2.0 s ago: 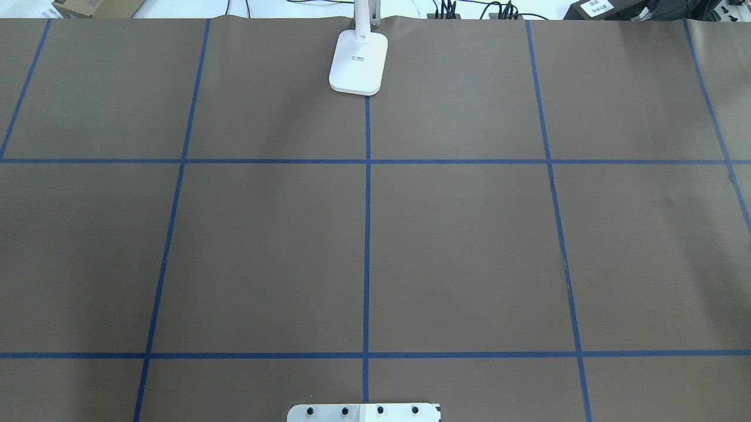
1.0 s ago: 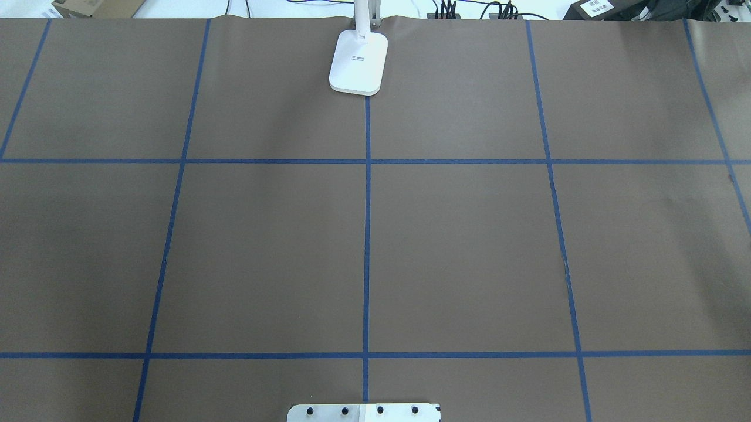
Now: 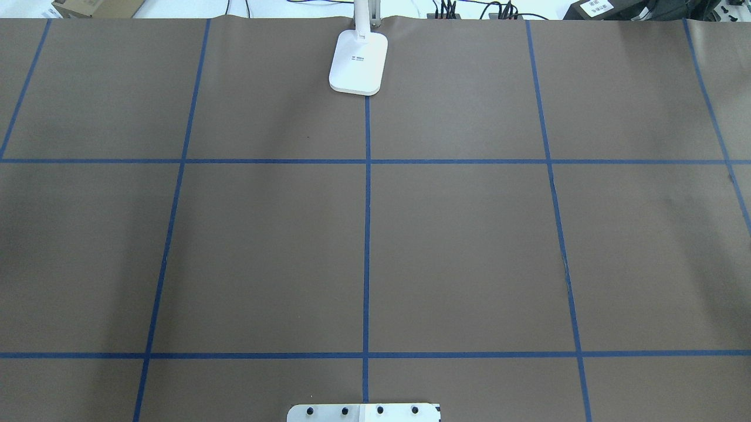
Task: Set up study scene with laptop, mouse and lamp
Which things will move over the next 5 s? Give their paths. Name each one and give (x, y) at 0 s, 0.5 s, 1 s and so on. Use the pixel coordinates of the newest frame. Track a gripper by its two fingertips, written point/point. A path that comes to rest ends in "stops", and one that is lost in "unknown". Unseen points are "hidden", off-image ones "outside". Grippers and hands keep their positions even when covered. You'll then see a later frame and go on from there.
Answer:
gray laptop: hidden hidden (17, 214) (92, 151) (138, 170) (184, 189) (224, 198) (249, 180) (262, 170) (269, 164) (273, 159)
robot's left gripper: outside outside outside (20, 71)/(22, 68) (100, 93)/(101, 90) (160, 122)/(161, 120) (209, 117)/(210, 115) (233, 102)/(233, 100) (245, 92)/(245, 90) (250, 89)/(251, 87) (257, 85)/(258, 83)

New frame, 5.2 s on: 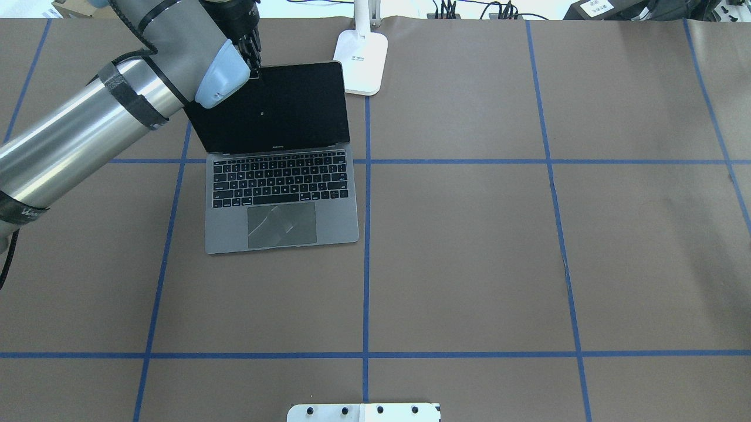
robot's left gripper: (260, 85)/(260, 82) (268, 89)/(268, 85) (252, 91)/(261, 54) (170, 89)/(192, 43) (102, 110)/(140, 66) (53, 138)/(106, 111) (47, 141)/(101, 116) (47, 139)/(101, 114) stops
robot's right gripper: outside outside outside (745, 160)/outside outside outside outside outside outside outside outside

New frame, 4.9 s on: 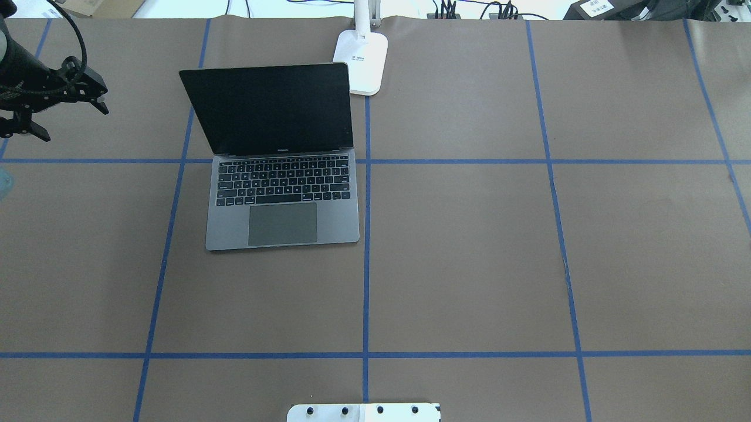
black mouse pad: hidden hidden hidden hidden hidden hidden (729, 323) (674, 292) (610, 278) (553, 268) (515, 257)
robot's right gripper: outside outside outside outside outside outside outside (709, 254)/(709, 254) (613, 255)/(613, 255) (548, 241)/(548, 241) (512, 222)/(512, 222)

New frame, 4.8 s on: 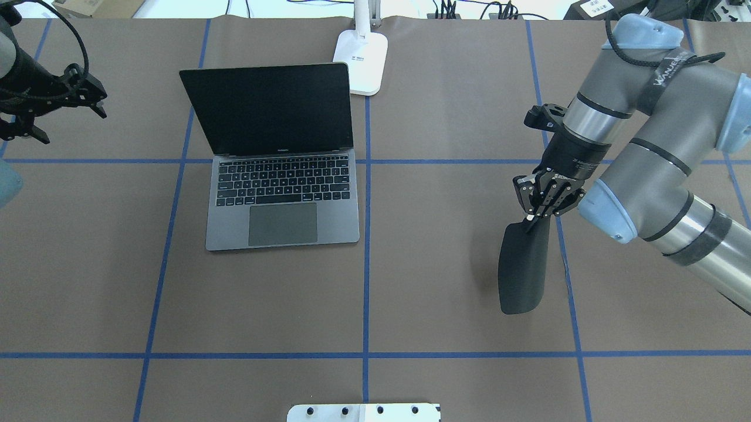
black mouse pad: (523, 264) (506, 250) (475, 247) (458, 245) (443, 243) (430, 240) (424, 237) stops
robot's left gripper: (48, 137)/(101, 114) (50, 136)/(103, 114) (50, 137)/(102, 114) (50, 138)/(102, 115) (50, 138)/(102, 115) (50, 138)/(102, 116) (51, 138)/(103, 116) (50, 138)/(102, 116) (50, 139)/(102, 117) (43, 146)/(94, 128) outside/(40, 177)
robot's right gripper: (525, 230)/(526, 230) (496, 217)/(496, 217) (453, 211)/(454, 211) (429, 213)/(429, 213) (420, 210)/(420, 210) (411, 205)/(411, 205) (407, 201)/(408, 201) (388, 186)/(412, 192) (377, 152)/(416, 161) (412, 129)/(451, 138) (489, 133)/(527, 143)

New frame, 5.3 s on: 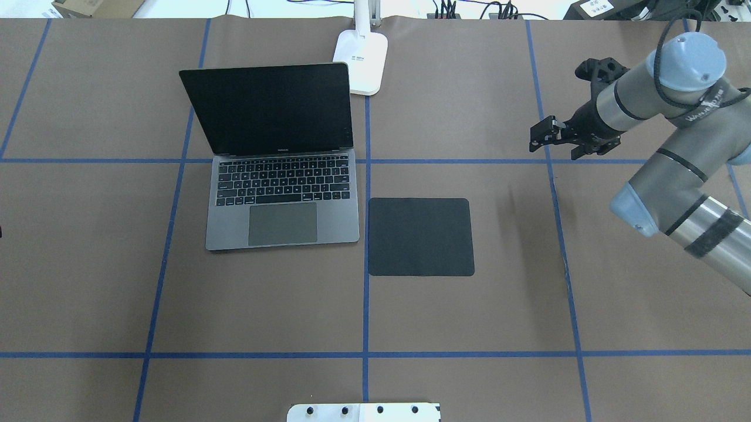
robot's right gripper: (532, 149)/(570, 156) (561, 167)/(600, 172) stops

